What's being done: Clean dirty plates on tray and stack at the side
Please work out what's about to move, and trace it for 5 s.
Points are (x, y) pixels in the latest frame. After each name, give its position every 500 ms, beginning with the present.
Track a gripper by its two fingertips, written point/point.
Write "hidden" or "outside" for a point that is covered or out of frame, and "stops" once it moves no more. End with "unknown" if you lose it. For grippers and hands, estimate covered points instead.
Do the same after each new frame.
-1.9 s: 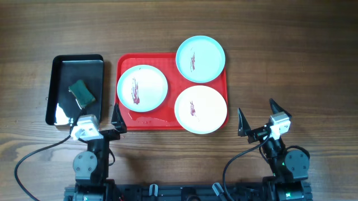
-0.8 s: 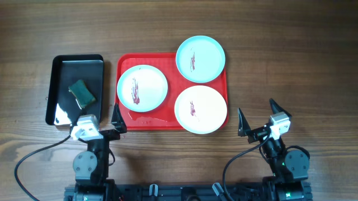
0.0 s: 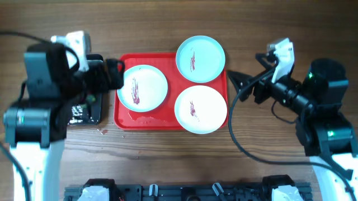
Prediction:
green and yellow sponge: (82, 94) (82, 94) (82, 94) (82, 94) (85, 95) (91, 90) (117, 90) (136, 95) (139, 93) (140, 80) (142, 80)
robot's left gripper: (90, 68)/(123, 64) (76, 87)/(103, 68) (60, 100)/(81, 83) (62, 96)/(79, 81) (81, 98)/(91, 90) (82, 86)/(82, 86) (130, 84)/(130, 84) (151, 89)/(151, 89) (126, 89)/(126, 89) (138, 71)/(138, 71) (148, 57)/(148, 57)
robot's right gripper: (228, 71)/(255, 55) (168, 55)/(191, 47) (162, 79)/(171, 77) (168, 83)/(169, 83) stops

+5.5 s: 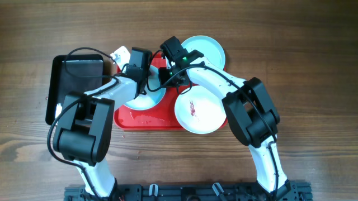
light blue plate: (142, 87) (142, 92) (142, 92) (142, 83) (139, 93) (140, 101) (168, 61) (158, 57) (156, 56) (230, 35) (264, 74)
green and yellow sponge: (144, 80) (134, 97) (135, 92) (143, 65) (129, 76) (124, 83) (111, 75) (80, 63) (81, 63) (108, 68) (110, 78)
robot's left gripper: (133, 70)/(133, 70) (134, 97)/(134, 97) (135, 90)/(135, 90) (143, 64)/(143, 64) (113, 65)/(113, 64) (117, 84)/(117, 84) (113, 77)/(113, 77) (85, 62)/(85, 62) (85, 62)/(85, 62) (110, 68)/(110, 67) (110, 81)/(110, 81)
robot's right gripper: (164, 83)/(164, 83) (164, 87)/(164, 87) (164, 87)/(164, 87) (164, 84)/(165, 84) (160, 90)/(160, 90) (164, 97)/(164, 97) (191, 56)/(191, 56) (173, 50)/(173, 50) (170, 48)/(170, 48) (262, 36)/(262, 36) (296, 88)/(296, 88)

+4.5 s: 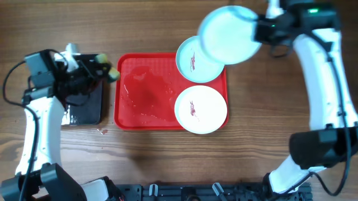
light blue plate: (230, 35) (264, 74) (271, 82) stops
white plate: (201, 109) (201, 109) (198, 110) (195, 110) (184, 111) (163, 100) (160, 99) (159, 101) stops
green and yellow sponge: (108, 68) (110, 78) (110, 81) (109, 82) (109, 83) (109, 83) (139, 84) (149, 89) (154, 95) (152, 103) (160, 109)
robot's left gripper: (110, 68)/(110, 67) (110, 81)/(110, 81) (108, 83)/(108, 83) (106, 83)/(106, 83) (106, 83)/(106, 83) (106, 84)/(106, 84) (138, 83)/(138, 83) (157, 98)/(157, 98) (148, 84)/(148, 84) (163, 98)/(164, 98) (165, 110)/(165, 110)
robot's right gripper: (262, 36)/(262, 36) (296, 88)/(296, 88) (267, 71)/(275, 75) (223, 112)/(230, 113) (211, 108)/(211, 108) (185, 101)/(190, 102) (184, 101)/(185, 101) (183, 102)/(184, 102) (182, 101)/(182, 101) stops

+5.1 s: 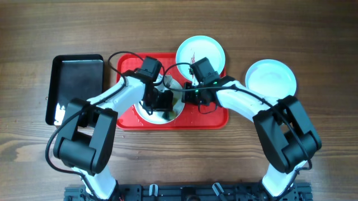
white plate: (160, 99) (161, 97) (160, 98) (159, 99) (158, 99) (164, 102) (183, 90) (183, 70) (182, 80) (237, 65) (271, 82)
green and yellow sponge: (170, 108) (164, 95) (174, 97) (162, 91) (151, 84) (136, 80) (133, 79) stops
robot's left gripper: (171, 109)/(171, 109) (151, 100)/(151, 100) (171, 85)/(171, 85) (161, 113)/(161, 113) (162, 86)/(162, 85) (132, 76)/(132, 76) stops
robot's right gripper: (183, 98)/(184, 98) (184, 97)/(184, 98) (184, 98)/(184, 98) (182, 98)/(183, 98) (183, 99)/(183, 99) (193, 104)/(193, 104) (211, 88)/(211, 88) (192, 64)/(192, 64) (189, 69)/(189, 69) (261, 65)/(261, 65) (297, 83)/(300, 86)

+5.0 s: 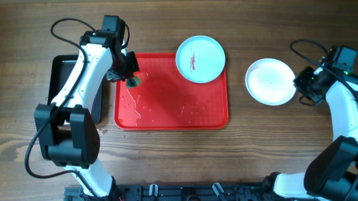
mint green plate: (200, 59) (198, 62) (189, 76) (184, 82) (179, 85) (175, 87) (175, 87) (176, 87) (171, 84) (168, 88) (164, 94)
green and yellow sponge: (132, 80) (133, 79) (133, 79) (138, 78) (145, 76) (154, 76) (169, 87) (182, 92) (165, 80) (166, 77) (168, 94)
robot's left gripper: (131, 75)/(131, 75) (132, 75)/(132, 74) (132, 75)/(132, 74) (132, 74)/(132, 74) (132, 72)/(132, 72) (155, 74)/(155, 74) (170, 85)/(170, 85) (180, 91)/(180, 91) (165, 79)/(165, 79) (162, 73)/(162, 73) (169, 94)/(169, 94)
robot's right gripper: (297, 83)/(300, 86) (217, 68)/(221, 70) (200, 92)/(202, 92) (203, 83)/(210, 84) (206, 86)/(208, 85) (199, 90)/(199, 90) (199, 90)/(199, 90) (199, 90)/(199, 90) (193, 87)/(193, 87) (192, 88)/(192, 88) (188, 89)/(189, 89)

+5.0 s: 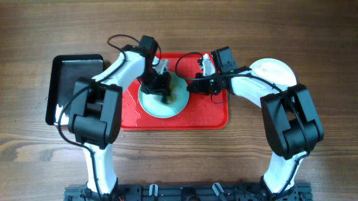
mint green plate: (164, 94) (146, 87) (144, 90) (146, 92) (154, 92) (158, 87) (159, 89) (176, 89) (197, 73) (202, 72) (229, 72)
green and yellow sponge: (168, 94) (162, 85) (156, 88) (153, 89) (167, 93) (156, 89) (136, 62) (128, 55) (134, 57) stops
robot's left gripper: (169, 94)/(169, 94) (177, 83)/(177, 83) (151, 98)/(151, 98) (149, 89)/(149, 89) (156, 94)/(156, 94) (161, 89)/(161, 89) (139, 66)/(139, 66) (128, 53)/(128, 53) (133, 52)/(133, 52) stops
robot's right gripper: (188, 89)/(189, 89) (190, 90)/(190, 90) (188, 89)/(190, 90) (164, 92)/(172, 91) (176, 87)/(176, 87) (183, 84)/(183, 84) (182, 87)/(182, 87) (210, 80)/(211, 80) (216, 72)/(216, 72) (204, 79)/(204, 79) (270, 79)/(270, 79)

